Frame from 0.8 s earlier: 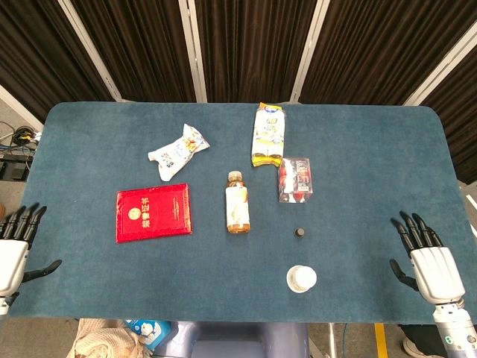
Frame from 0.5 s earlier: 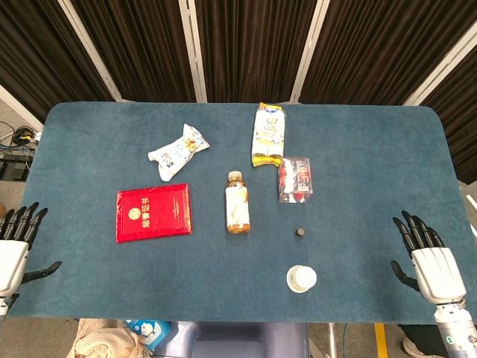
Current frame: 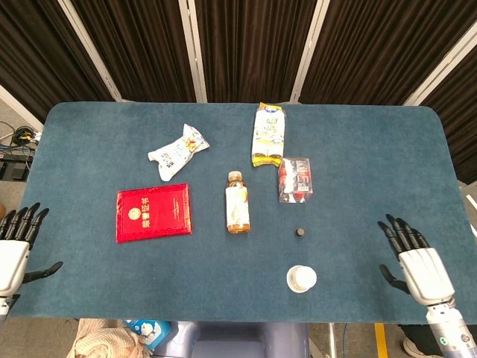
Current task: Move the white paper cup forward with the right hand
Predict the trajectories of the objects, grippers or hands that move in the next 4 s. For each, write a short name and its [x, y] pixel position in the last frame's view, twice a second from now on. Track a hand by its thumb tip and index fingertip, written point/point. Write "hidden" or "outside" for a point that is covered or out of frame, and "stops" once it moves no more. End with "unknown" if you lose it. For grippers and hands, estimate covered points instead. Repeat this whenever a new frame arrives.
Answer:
white paper cup: [301, 279] [301, 279] [301, 279] [301, 279] [301, 277] [302, 258] [305, 237] [306, 230] [306, 232]
right robot hand: [381, 266]/[379, 222] [344, 292]/[326, 251] [322, 300]/[301, 260] [317, 297]/[299, 263] [313, 292]/[299, 265] [311, 271]/[301, 247] [312, 250]/[306, 226] [317, 246]/[310, 206] [367, 258]/[363, 214]

